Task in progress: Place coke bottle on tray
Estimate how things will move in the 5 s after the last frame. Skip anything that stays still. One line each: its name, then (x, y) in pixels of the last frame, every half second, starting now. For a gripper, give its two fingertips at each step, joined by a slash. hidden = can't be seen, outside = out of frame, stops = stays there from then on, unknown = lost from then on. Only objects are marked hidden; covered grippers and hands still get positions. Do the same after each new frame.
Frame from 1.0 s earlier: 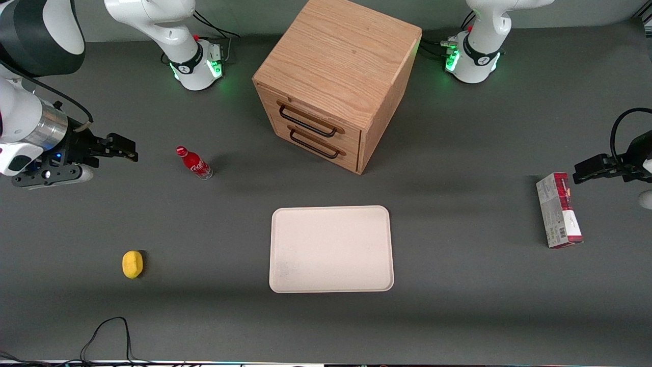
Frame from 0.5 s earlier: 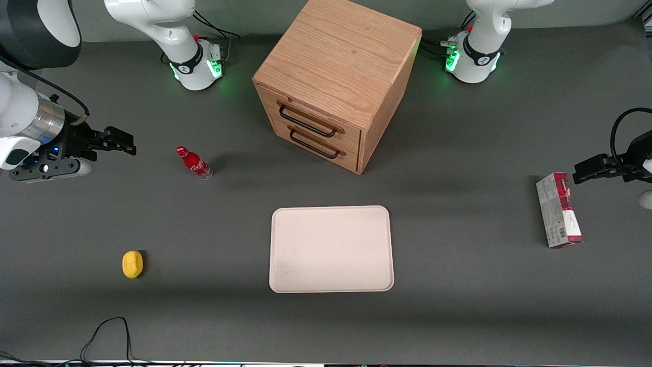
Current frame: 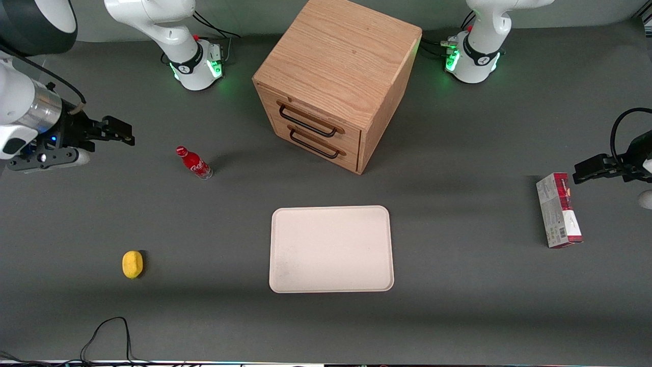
red coke bottle: (196, 164) (196, 164) (196, 164) (196, 164) (196, 164) (196, 164) (196, 164) (196, 164) (195, 165) (178, 168) (159, 177)
gripper: (96, 148)/(133, 142) (92, 132)/(129, 125) (106, 102)/(142, 95) (115, 112)/(150, 105) (149, 149)/(179, 143) (167, 156)/(194, 150) (165, 155)/(193, 150) (175, 153)/(189, 151) (178, 153)/(187, 151) (158, 155)/(169, 153) (126, 165)/(138, 163)

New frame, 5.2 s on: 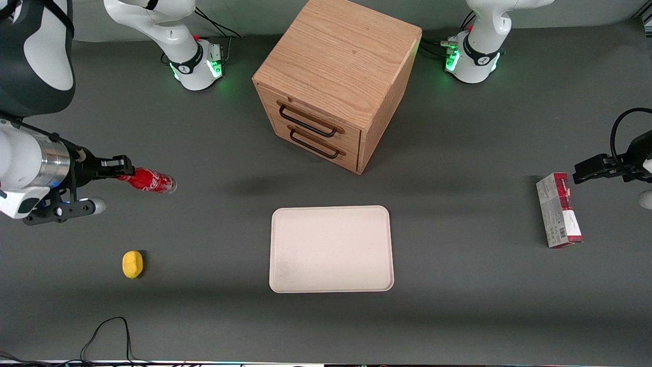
red coke bottle: (150, 180) (194, 212) (232, 236) (268, 259) (275, 260) stops
gripper: (121, 174)/(134, 172) (164, 203)/(176, 201) (235, 238)/(246, 237) (254, 250)/(265, 249) (260, 250)/(270, 250) (258, 252)/(278, 251) (251, 252)/(282, 251) (250, 251)/(282, 251) (194, 231)/(229, 228) (122, 170)/(157, 164) (106, 148)/(142, 142)

